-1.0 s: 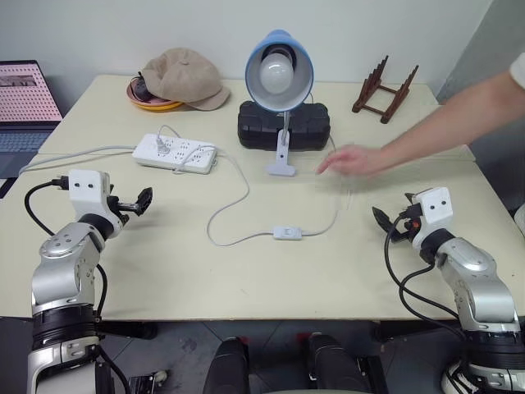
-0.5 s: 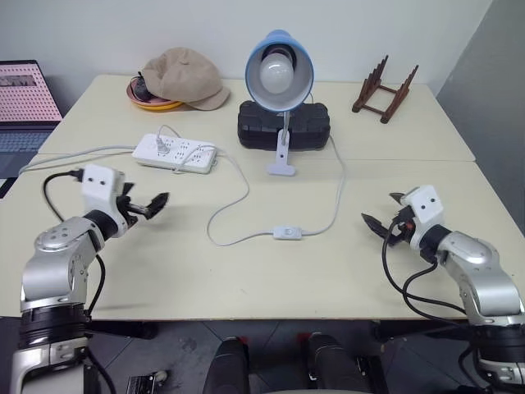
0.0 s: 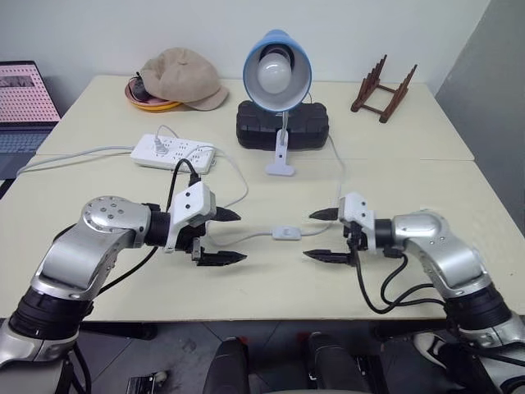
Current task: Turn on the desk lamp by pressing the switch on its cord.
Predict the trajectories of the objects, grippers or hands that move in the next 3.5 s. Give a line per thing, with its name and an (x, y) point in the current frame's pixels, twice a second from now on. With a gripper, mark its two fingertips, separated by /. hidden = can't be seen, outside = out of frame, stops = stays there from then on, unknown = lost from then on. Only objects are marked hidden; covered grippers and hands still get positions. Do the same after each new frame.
white inline cord switch: (287, 233) (287, 233) (282, 227) (275, 216) (272, 211) stops
left gripper: (247, 256)/(241, 218) (247, 260)/(241, 222) (258, 251)/(248, 223) (276, 232)/(260, 221) (281, 216)/(259, 211) (278, 215)/(261, 211) (276, 214)/(263, 212) (271, 221)/(259, 218)
right gripper: (303, 253)/(308, 217) (292, 247)/(297, 218) (287, 237)/(290, 217) (279, 227)/(283, 209) (278, 222)/(280, 206) stops

